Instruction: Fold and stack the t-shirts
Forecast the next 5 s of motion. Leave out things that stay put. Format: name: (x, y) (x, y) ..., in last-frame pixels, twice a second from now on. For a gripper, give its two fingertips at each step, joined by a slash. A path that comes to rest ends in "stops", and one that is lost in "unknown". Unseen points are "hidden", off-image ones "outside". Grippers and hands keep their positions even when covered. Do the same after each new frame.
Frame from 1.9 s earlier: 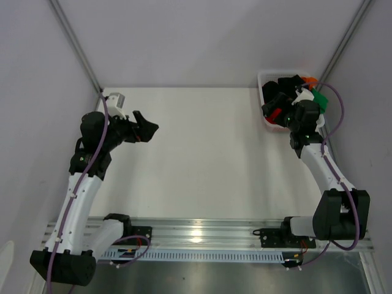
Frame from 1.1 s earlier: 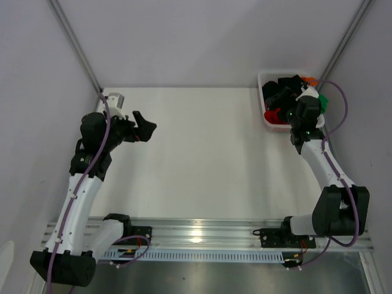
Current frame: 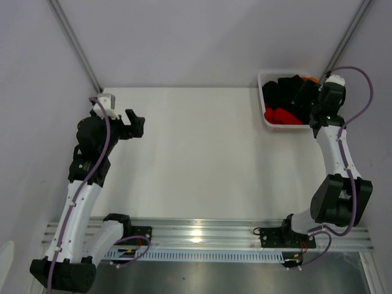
red t-shirt: (282, 116) (282, 116) (282, 116) (282, 116) (282, 116) (282, 116) (282, 116) (282, 116) (282, 108) (283, 88) (289, 62)
black t-shirt: (285, 92) (285, 92) (285, 92) (285, 92) (285, 92) (285, 92) (285, 92) (285, 92) (284, 90) (282, 83) (280, 72)
orange t-shirt: (308, 83) (308, 83) (308, 83) (308, 83) (308, 83) (308, 83) (308, 83) (308, 83) hidden hidden (296, 96)
robot's left gripper: (121, 118)/(143, 118) (121, 120)/(144, 121) (123, 124)/(145, 125) (123, 125)/(144, 125) (123, 125)/(144, 126) (123, 126)/(145, 126) (124, 126)/(145, 126) (123, 125)/(144, 126) (123, 125)/(144, 126) (126, 120)/(147, 122) (127, 119)/(148, 121)
robot's right gripper: (297, 96)/(317, 105) (276, 104)/(298, 106) (277, 112)/(295, 112) (276, 111)/(293, 111) (275, 111)/(292, 112) (275, 110)/(292, 112) (276, 114)/(290, 116) (283, 117)/(283, 117) (285, 110)/(286, 110) (300, 67)/(300, 67) (314, 31)/(315, 31)

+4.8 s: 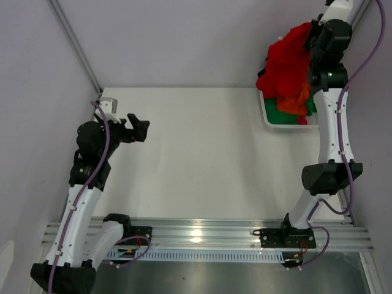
red t-shirt: (288, 64) (292, 59) (294, 60) (270, 49) (178, 94) (171, 137) stops
robot's left gripper: (127, 120)/(148, 121) (127, 118)/(148, 120) (128, 117)/(149, 119) (126, 118)/(147, 118) (101, 128)/(121, 118) (99, 134)/(119, 123) (108, 134)/(127, 124) (130, 131)/(147, 125) (130, 133)/(145, 126) (135, 138)/(147, 130) (143, 147)/(152, 139)
robot's right gripper: (315, 30)/(316, 30) (321, 19)/(321, 19) (321, 12)/(321, 12) (277, 10)/(277, 10) (180, 85)/(180, 85) (206, 133)/(206, 133) (198, 135)/(211, 131) (190, 112)/(209, 102) (185, 141)/(202, 132) (193, 145)/(212, 140) (196, 152)/(209, 150)

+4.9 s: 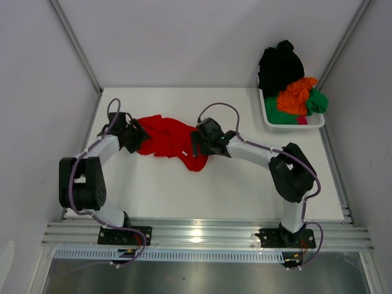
red t-shirt: (171, 140) (179, 141) (197, 146) (203, 148) (203, 148) (202, 148) (199, 148) (204, 147) (211, 146) (212, 147) (215, 147)
robot's left gripper: (142, 146)/(151, 138) (149, 142)/(153, 138) (148, 143)/(161, 136) (128, 154)/(141, 141) (109, 158)/(118, 142) (109, 159)/(119, 143) (108, 158)/(118, 143) (107, 155)/(118, 141) (134, 139)/(145, 127) (151, 130)/(158, 119) (156, 134)/(161, 123)
robot's right gripper: (194, 152)/(210, 150) (217, 144)/(217, 144) (225, 150)/(240, 149) (169, 132)/(186, 120) (152, 154)/(165, 141) (149, 153)/(162, 143) (152, 148)/(156, 145) (158, 150)/(158, 150) (199, 118)/(199, 118) (212, 124)/(212, 124) (212, 122)/(212, 122)

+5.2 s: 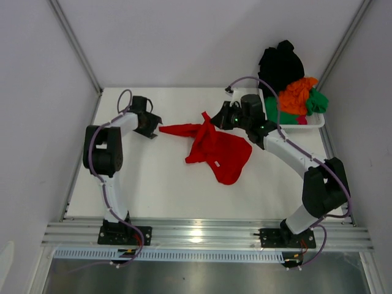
red t-shirt: (216, 147) (216, 147) (217, 148) (217, 148) (217, 148) (217, 148) (216, 147) (206, 126) (185, 90) (175, 91) (172, 99)
robot's left gripper: (157, 135)/(162, 125) (161, 134)/(164, 125) (164, 131)/(167, 125) (162, 130)/(166, 124) (161, 133)/(166, 128) (164, 133)/(169, 129) (166, 131)/(166, 131) (139, 109)/(139, 109) (74, 54)/(74, 54) (67, 47)/(67, 47) (55, 43)/(55, 43)
robot's right gripper: (211, 121)/(211, 121) (206, 125)/(206, 125) (206, 123)/(206, 123) (203, 123)/(203, 123) (201, 119)/(201, 119) (197, 120)/(197, 120) (198, 119)/(198, 119) (222, 80)/(222, 80) (262, 45)/(262, 45) (261, 46)/(261, 46) (254, 51)/(254, 51)

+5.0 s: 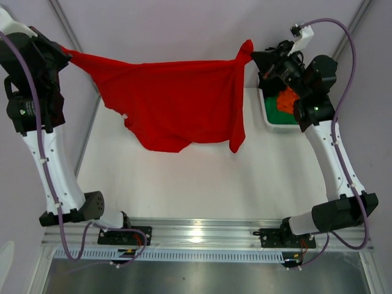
red t-shirt: (171, 99) (170, 147) (173, 153) (173, 154) (173, 154) (173, 154) (173, 155) (177, 147) (184, 118) (165, 59) (173, 77)
robot's left gripper: (55, 43)/(55, 43) (142, 118)/(142, 118) (150, 136)/(150, 136) (150, 135)/(150, 135) (150, 133)/(150, 133) (150, 130)/(150, 130) (150, 130)/(150, 130) (149, 130)/(149, 130) (97, 63)/(97, 63) (30, 8)/(30, 8) (52, 17)/(52, 17)
robot's right gripper: (253, 52)/(253, 52) (217, 143)/(217, 143) (214, 155)/(229, 152) (208, 155)/(223, 150) (227, 176)/(241, 177) (219, 181)/(230, 182) (220, 185)/(227, 184) (221, 183)/(221, 183) (257, 58)/(257, 58) (274, 21)/(274, 21) (268, 46)/(268, 46)

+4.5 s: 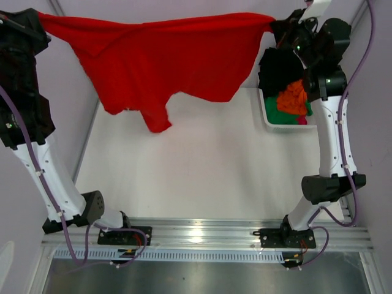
red t-shirt: (164, 61) (174, 78) (176, 92) (162, 84) (158, 84) (166, 81) (174, 86) (174, 89) (165, 96) (158, 131) (167, 170)
robot's left gripper: (30, 8)/(30, 8) (52, 17)/(52, 17) (61, 23)/(61, 23) (32, 8)/(32, 8) (22, 5)/(22, 5) (14, 5)/(14, 5) (46, 18)/(46, 18) (48, 19)/(48, 19) (39, 30)/(39, 30) outside (5, 82)/(5, 82)
robot's right gripper: (274, 22)/(274, 22) (268, 46)/(268, 46) (267, 46)/(267, 46) (266, 37)/(266, 37) (266, 29)/(266, 29) (291, 15)/(291, 15) (285, 29)/(285, 29) (282, 35)/(282, 35) (278, 38)/(278, 38) (301, 53)/(301, 53) (290, 69)/(290, 69)

